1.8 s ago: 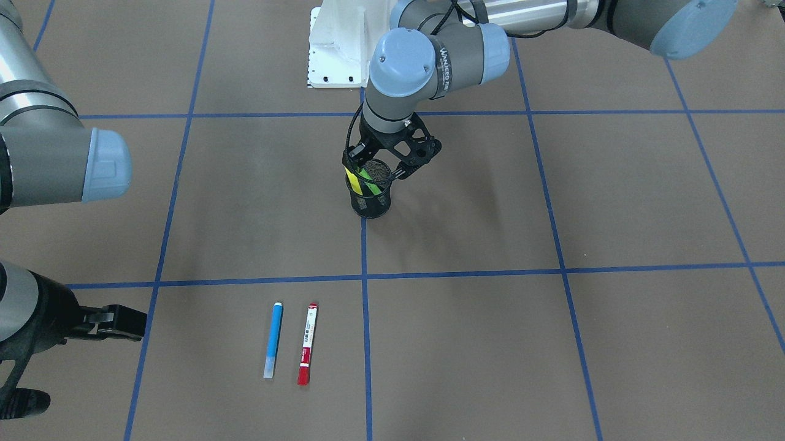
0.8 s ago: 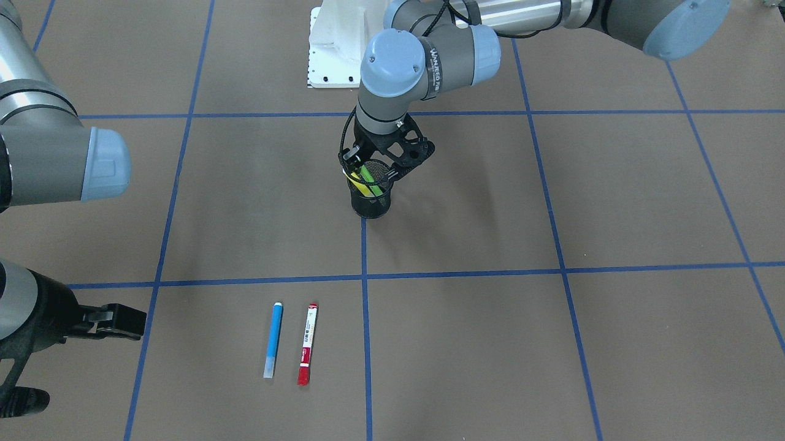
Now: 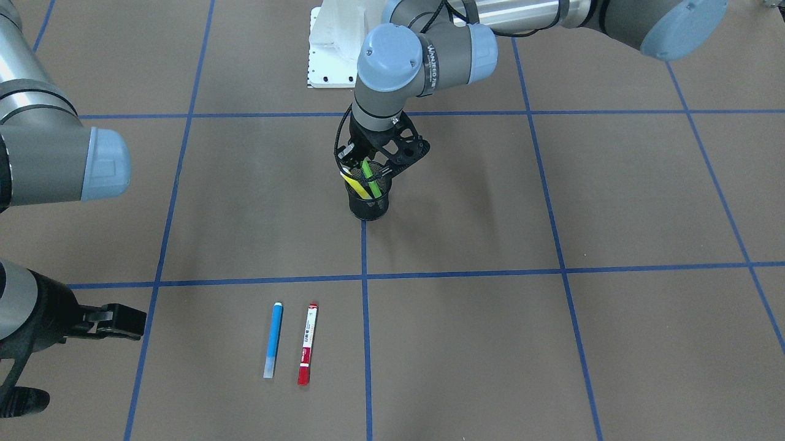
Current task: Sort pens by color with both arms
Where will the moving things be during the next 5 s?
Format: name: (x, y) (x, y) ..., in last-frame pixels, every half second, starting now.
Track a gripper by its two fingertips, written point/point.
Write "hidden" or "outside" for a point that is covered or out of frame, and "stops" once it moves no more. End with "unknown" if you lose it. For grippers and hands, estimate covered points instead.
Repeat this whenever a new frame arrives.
green highlighter pen: (370, 180) (370, 177) (370, 173) (374, 160) (379, 145) (370, 187) (357, 240) (345, 293) (349, 326) (356, 350) (357, 352)
robot's left gripper: (368, 157)/(357, 165) (365, 157)/(358, 162) (363, 151)/(356, 155) (369, 129)/(362, 133) (377, 110)/(369, 112) (376, 131)/(366, 131) (369, 183)/(358, 181) (350, 258)/(340, 257) (346, 300)/(335, 299) (363, 320)/(353, 319) (364, 320)/(352, 319)

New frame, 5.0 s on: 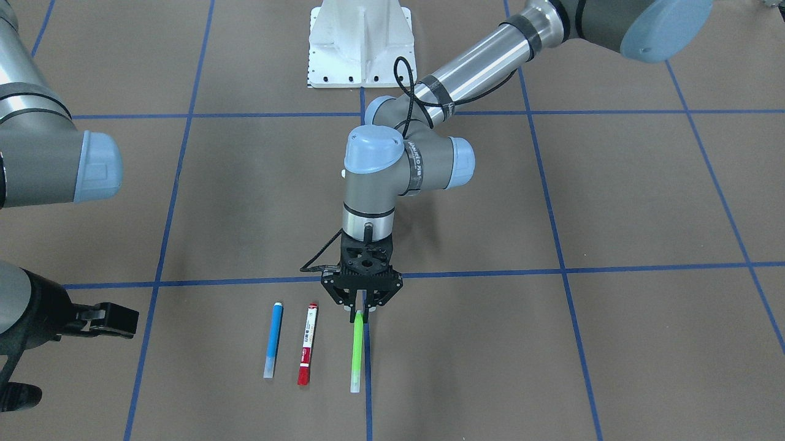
robot's left gripper: (364, 320)/(352, 319) (370, 318)/(339, 316) (382, 316)/(330, 314) (433, 298)/(381, 296) (518, 269)/(465, 263) (588, 243)/(532, 235) (677, 231)/(619, 222) (737, 223)/(676, 210) (743, 210)/(682, 197) stops
robot's right gripper: (131, 331)/(64, 334) (132, 331)/(65, 334) (140, 326)/(72, 332) (161, 312)/(92, 322) (203, 279)/(136, 296) (263, 238)/(204, 253) (309, 204)/(254, 216) (349, 178)/(299, 190) (377, 167)/(334, 177) (363, 169)/(332, 180) (355, 172)/(334, 181)

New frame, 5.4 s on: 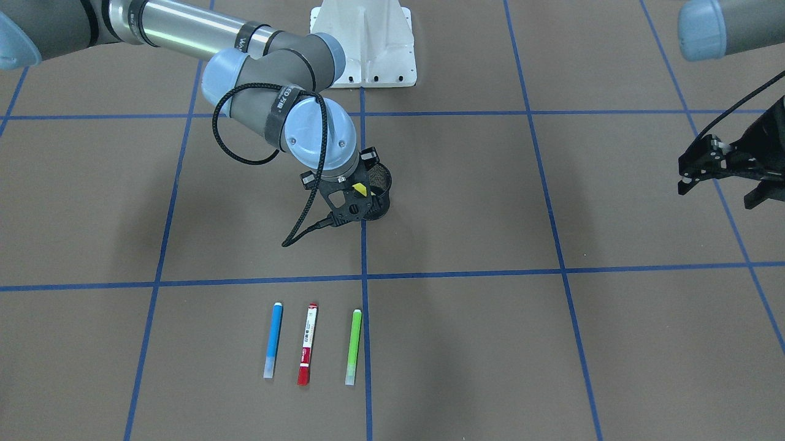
yellow highlighter pen: (362, 189) (362, 186) (363, 175) (365, 162) (360, 163) (346, 185) (359, 236) (373, 287) (386, 338) (387, 334) (388, 330)
robot's right gripper: (353, 173)/(339, 179) (353, 172)/(344, 176) (359, 162)/(351, 166) (361, 142)/(352, 145) (357, 116)/(346, 119) (346, 152)/(334, 152) (379, 233)/(367, 231) (399, 289)/(389, 286) (392, 309)/(383, 307) (394, 302)/(384, 299) (396, 301)/(387, 299)

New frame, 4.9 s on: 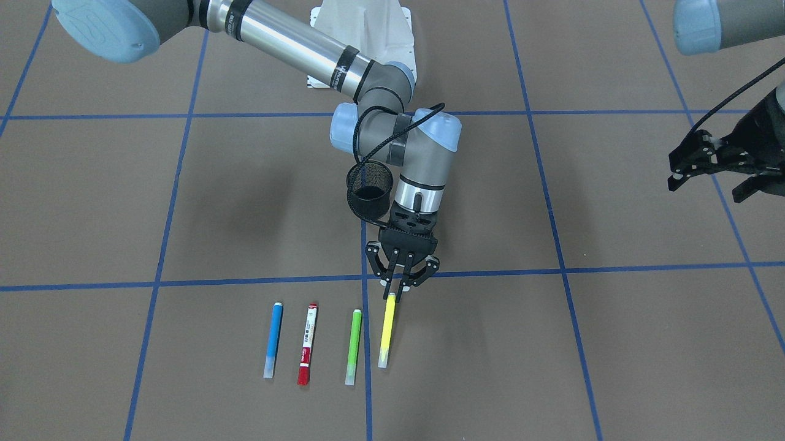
yellow highlighter pen: (388, 330) (388, 330) (395, 331) (405, 332) stops
robot's left gripper: (732, 198)/(672, 187) (732, 198)/(672, 187) (732, 198)/(671, 187) (731, 198)/(671, 187) (737, 199)/(676, 188) (770, 203)/(708, 192) outside outside outside outside outside
robot's right gripper: (396, 301)/(387, 299) (397, 302)/(387, 299) (410, 303)/(378, 295) (413, 313)/(365, 303) (366, 345)/(312, 339) (256, 356)/(190, 358) (71, 338)/outside outside outside outside outside

